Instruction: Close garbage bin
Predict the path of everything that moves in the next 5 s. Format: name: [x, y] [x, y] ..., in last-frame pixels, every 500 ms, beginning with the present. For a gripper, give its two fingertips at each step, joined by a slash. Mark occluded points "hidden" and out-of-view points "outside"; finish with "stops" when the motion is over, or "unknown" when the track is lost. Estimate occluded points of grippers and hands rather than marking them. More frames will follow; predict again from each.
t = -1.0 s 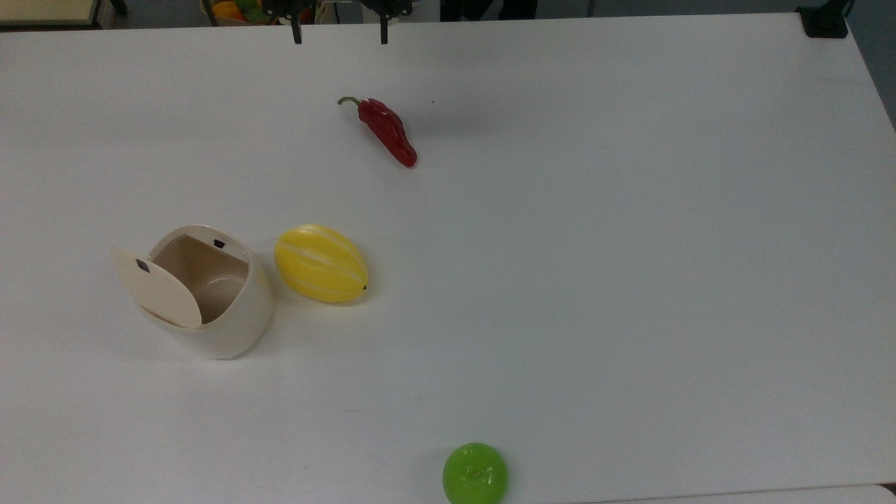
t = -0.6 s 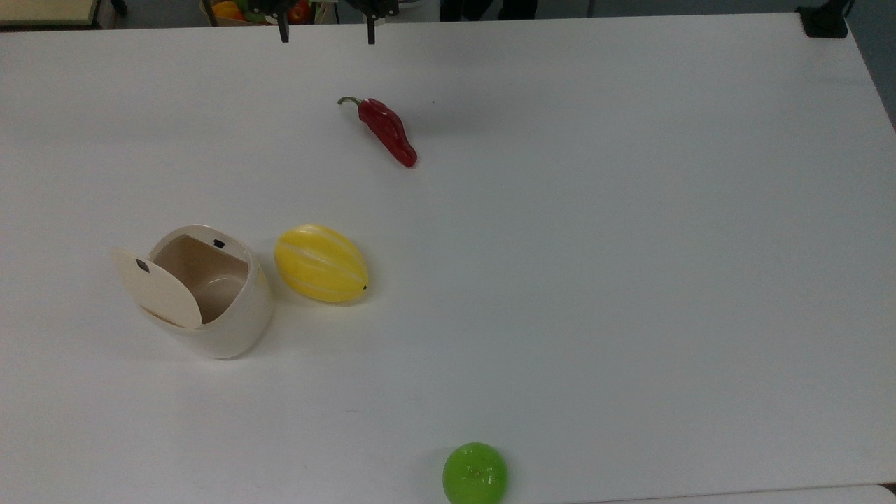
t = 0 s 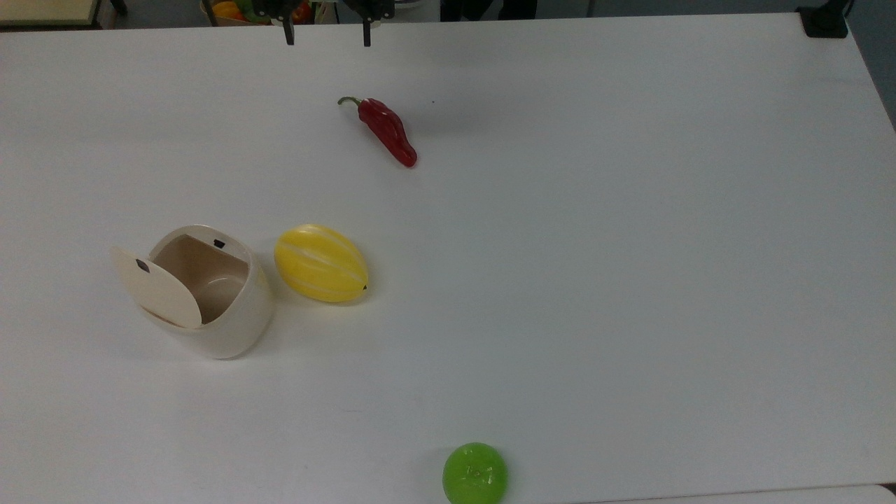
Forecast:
cream garbage bin lid: [158, 288] [158, 288] [158, 288] [158, 288] [158, 288] [158, 288] [158, 288] [160, 287] [165, 284] [180, 277] [188, 276]
gripper: [296, 43]/[364, 44] [328, 50]/[333, 50] [323, 55]/[324, 56] [235, 106]/[236, 106] [150, 160]/[151, 161] [88, 206]/[89, 206] [86, 252]/[86, 252] [103, 267]/[103, 268] [136, 273]/[137, 273] [175, 256]/[176, 256] [198, 253]/[199, 253]

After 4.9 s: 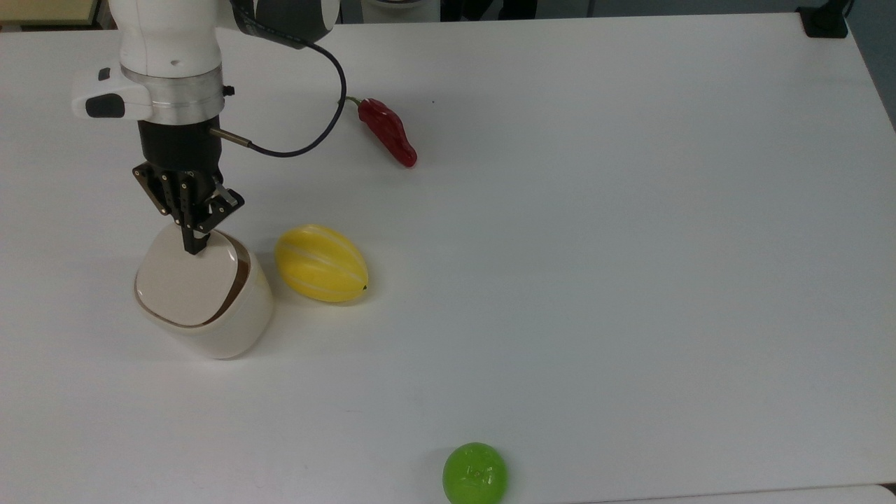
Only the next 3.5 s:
gripper: [196, 252]/[197, 253] [212, 257]/[213, 257] [217, 260]/[217, 260] [217, 260]/[217, 260] [216, 258]/[217, 258] [233, 202]/[234, 202] [327, 134]/[327, 134] [350, 69]/[359, 70]

